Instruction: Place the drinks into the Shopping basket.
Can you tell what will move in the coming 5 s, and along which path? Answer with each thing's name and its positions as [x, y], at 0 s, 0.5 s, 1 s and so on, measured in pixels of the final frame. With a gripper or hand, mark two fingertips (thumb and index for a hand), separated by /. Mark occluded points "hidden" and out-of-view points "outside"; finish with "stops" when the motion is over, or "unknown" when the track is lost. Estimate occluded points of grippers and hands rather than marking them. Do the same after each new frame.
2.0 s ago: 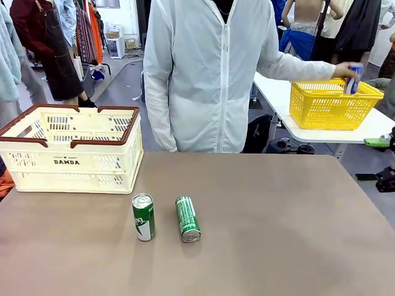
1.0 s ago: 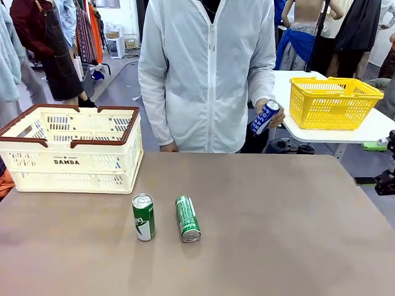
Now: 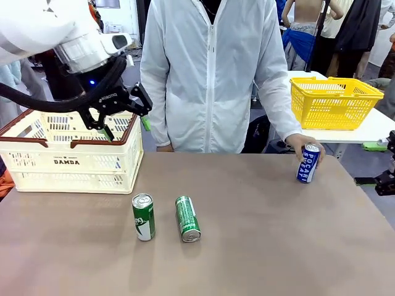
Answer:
green soda can: [144, 217] [144, 217] [144, 217] [144, 217] [144, 217] [144, 217] [144, 214] [131, 197] [99, 166] [79, 148] [81, 133]
hand on the left: [173, 162]/[169, 173] [171, 163]/[166, 175] [164, 164]/[159, 175] outside outside outside outside outside outside outside outside
hand on the right: [301, 160]/[321, 158] [281, 160]/[291, 160] [232, 164]/[236, 175] [217, 161]/[221, 173] [215, 160]/[219, 172] [221, 159]/[225, 171] [227, 160]/[231, 172] outside outside outside outside
robot's left gripper: [148, 129]/[115, 139] [149, 135]/[115, 143] [151, 171]/[117, 175] [156, 190]/[122, 195] [160, 202]/[127, 206] [163, 209]/[130, 212] [157, 211]/[137, 213] [152, 206]/[132, 207] [96, 146]/[76, 146] [85, 138]/[65, 140] [83, 118]/[64, 120]

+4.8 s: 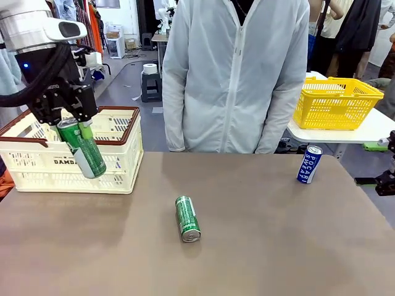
green soda can: [82, 148] [79, 110] [85, 115] [92, 140] [96, 154] [99, 163] [101, 168] stops
robot's left gripper: [87, 137]/[67, 139] [83, 90]/[65, 90] [91, 113]/[75, 111] [99, 137]/[84, 135] [102, 152]/[87, 151] [105, 149]/[84, 147] [98, 110]/[72, 114] [58, 86]/[53, 106] outside/[3, 169] outside/[7, 168] outside/[6, 168]

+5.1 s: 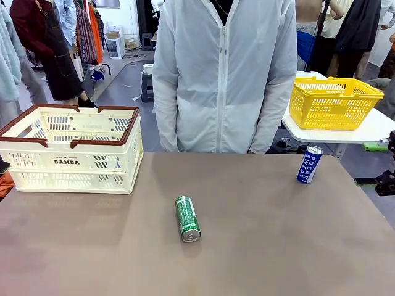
green soda can: [188, 219] [188, 219] [188, 219] [188, 219] [188, 219] [188, 219] [188, 219] [188, 219] [188, 219] [189, 217] [182, 204]
robot's left gripper: outside/[6, 168] outside/[8, 168] [119, 141]/[94, 164] [195, 172]/[158, 175] [193, 181]/[157, 181] [192, 186]/[157, 185] [199, 206]/[167, 207] [201, 215]/[172, 215] [203, 214]/[176, 215] [197, 215]/[180, 216] [195, 203]/[178, 203]

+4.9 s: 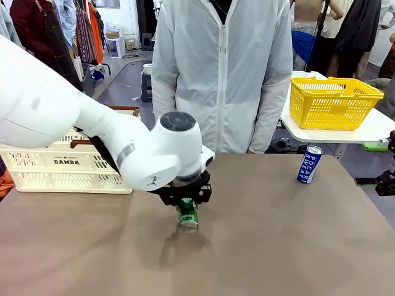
green soda can: [188, 210] [161, 182] [142, 189] [90, 134] [53, 101] [43, 101] [53, 104] [64, 120] [68, 139] [69, 151] [68, 157]
robot's left gripper: [197, 208]/[180, 209] [179, 177]/[158, 177] [162, 181]/[140, 182] [148, 156]/[126, 158] [61, 96]/[42, 98] [61, 100]/[43, 103] [68, 100]/[52, 101] [81, 116]/[67, 115] [83, 142]/[70, 141] [80, 150]/[67, 148] [80, 151]/[63, 149]

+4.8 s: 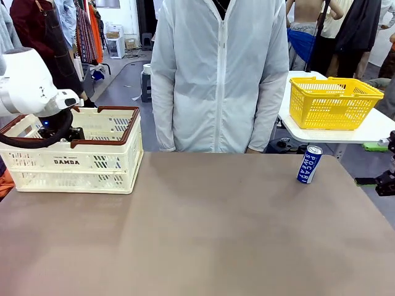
green soda can: [67, 153] [71, 163] [75, 173] stops
robot's left gripper: [78, 151]/[65, 150] [82, 147]/[59, 145] [77, 123]/[54, 124] [27, 90]/[18, 109] outside outside stops
robot's right gripper: [357, 181]/[364, 147] [357, 181]/[364, 147] [357, 181]/[364, 148] [357, 181]/[364, 148] [357, 181]/[364, 148] [357, 181]/[364, 147] [357, 181]/[364, 147] [357, 181]/[364, 147] [357, 181]/[364, 147] [339, 171]/[327, 145] [344, 156]/[313, 151]

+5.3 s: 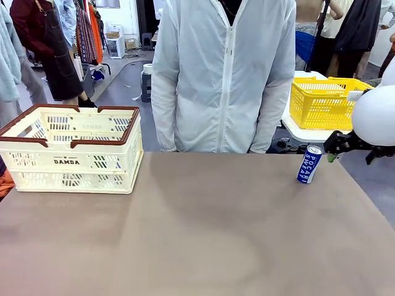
blue Pocari Sweat can: [309, 165] [309, 165] [309, 165] [309, 165] [309, 165] [309, 164] [308, 163] [299, 151] [250, 156] [194, 182] [172, 199]
robot's right gripper: [366, 161]/[332, 158] [356, 156]/[324, 151] [332, 144]/[305, 141] [327, 153]/[302, 152] [328, 161]/[302, 159] [322, 163]/[303, 161] [320, 164]/[304, 162] [317, 147]/[301, 146] [262, 143]/[247, 147] [196, 186]/[180, 193] [178, 194]/[163, 202]

